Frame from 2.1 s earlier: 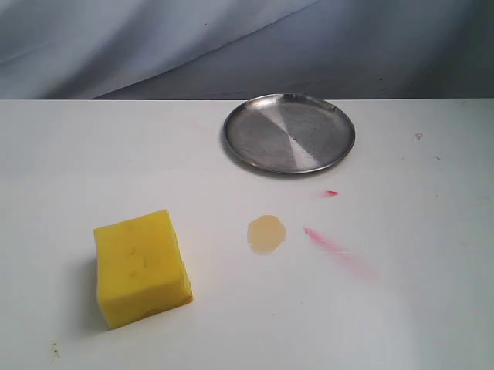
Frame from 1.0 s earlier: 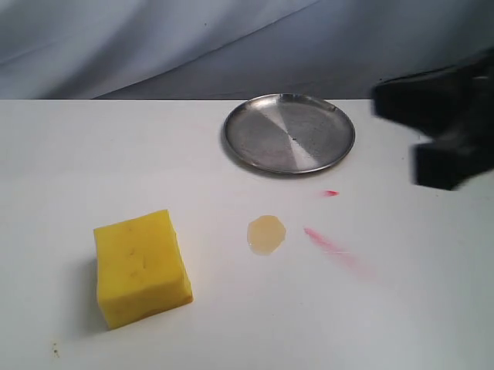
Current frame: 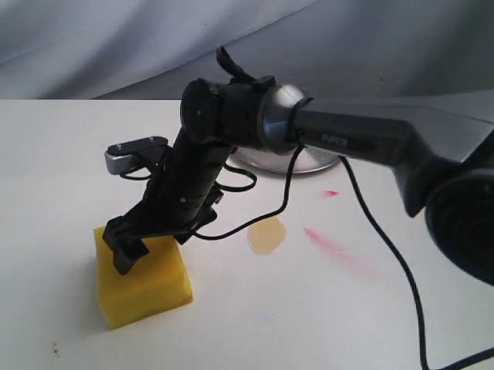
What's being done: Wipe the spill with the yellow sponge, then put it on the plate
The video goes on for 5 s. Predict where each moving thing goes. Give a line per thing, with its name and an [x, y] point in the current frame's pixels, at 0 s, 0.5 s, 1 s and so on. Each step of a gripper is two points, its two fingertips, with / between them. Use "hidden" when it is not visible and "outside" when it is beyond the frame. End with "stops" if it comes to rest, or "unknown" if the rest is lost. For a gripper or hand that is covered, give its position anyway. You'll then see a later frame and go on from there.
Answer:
yellow sponge: [143, 268] [150, 267] [209, 239] [285, 226] [279, 241] [178, 271] [143, 283] [374, 243] [261, 275] [209, 253] [302, 238]
robot's right gripper: [115, 266]/[171, 239] [147, 268]/[166, 259] [194, 226]/[205, 218] [289, 230]/[299, 227] [384, 234]/[394, 232] [181, 271]/[190, 265] [143, 283]/[152, 276] [376, 244]/[384, 239] [251, 285]/[258, 278] [190, 255]/[197, 250] [320, 230]/[328, 226]

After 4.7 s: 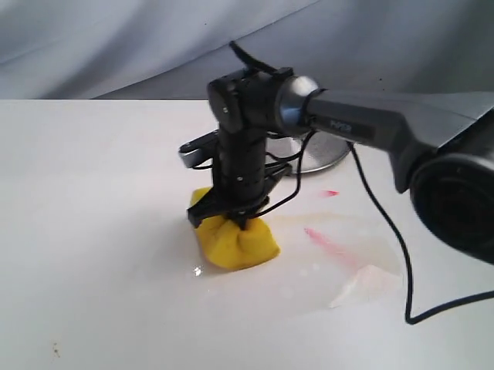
yellow sponge: [233, 230] [347, 244] [420, 265] [279, 279] [163, 270] [264, 223] [407, 247] [261, 197] [197, 133] [259, 106] [297, 98]
robot's right gripper: [241, 232]/[248, 227] [383, 239]/[391, 237] [424, 276]/[432, 273] [235, 300]/[242, 295] [167, 265]/[174, 260] [272, 232]/[279, 229] [416, 259]/[424, 257] [258, 313]/[265, 308] [198, 130]/[205, 128] [303, 82]/[309, 81] [298, 100]/[312, 101]

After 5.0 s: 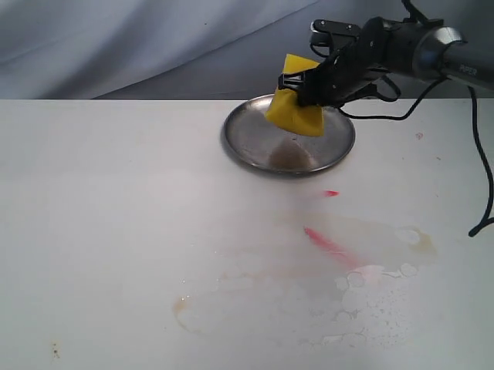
yellow sponge: [297, 98] [286, 110] [275, 122] [270, 126] stops
robot's right gripper: [298, 100]/[312, 101] [281, 105]/[325, 110] [348, 105]/[348, 105] [418, 142]/[418, 142] [482, 186]/[482, 186] outside outside outside outside stops

